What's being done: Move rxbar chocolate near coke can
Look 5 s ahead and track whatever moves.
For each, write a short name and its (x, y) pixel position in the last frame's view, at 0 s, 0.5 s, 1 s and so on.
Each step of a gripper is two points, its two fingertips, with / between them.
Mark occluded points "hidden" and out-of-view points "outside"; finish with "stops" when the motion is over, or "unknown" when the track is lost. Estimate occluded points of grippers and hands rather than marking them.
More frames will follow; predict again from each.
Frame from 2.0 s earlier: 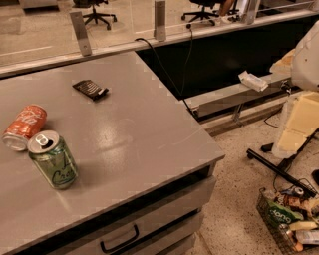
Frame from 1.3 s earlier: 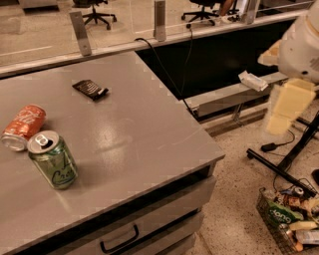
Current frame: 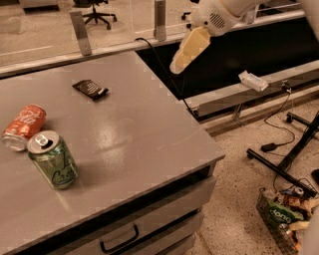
robot gripper with yellow fingers: (174, 71)/(189, 20) (151, 76)/(170, 28) (141, 76)/(159, 31) (124, 81)/(143, 39) (108, 87)/(128, 46) (99, 93)/(119, 54) (92, 97)/(112, 59) (91, 99)/(109, 64) (91, 102)/(107, 69) (92, 100)/(102, 79) (92, 97)/(97, 86)

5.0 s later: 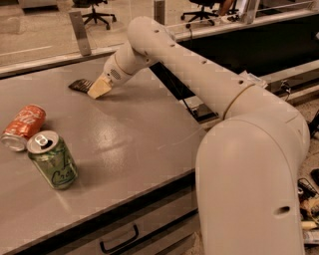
black rxbar chocolate bar: (87, 88) (87, 89) (87, 89) (94, 84) (101, 76) (102, 76) (93, 86) (85, 96) (78, 101) (73, 104) (70, 105)
robot gripper with yellow fingers: (92, 97)/(97, 86) (92, 96)/(96, 87) (92, 96)/(96, 87) (100, 88)/(103, 80) (108, 80)/(110, 71) (110, 81)/(111, 71) (102, 91)/(102, 79) (94, 100)/(92, 87) (88, 105)/(85, 90) (83, 107)/(80, 92) (80, 107)/(77, 92)

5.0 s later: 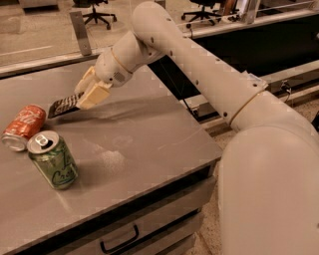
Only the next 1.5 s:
black rxbar chocolate bar: (70, 105) (74, 111) (76, 113) (76, 113)
robot gripper with yellow fingers: (80, 107)/(77, 92) (81, 113)/(75, 80) (85, 113)/(78, 71) (90, 112)/(82, 66)

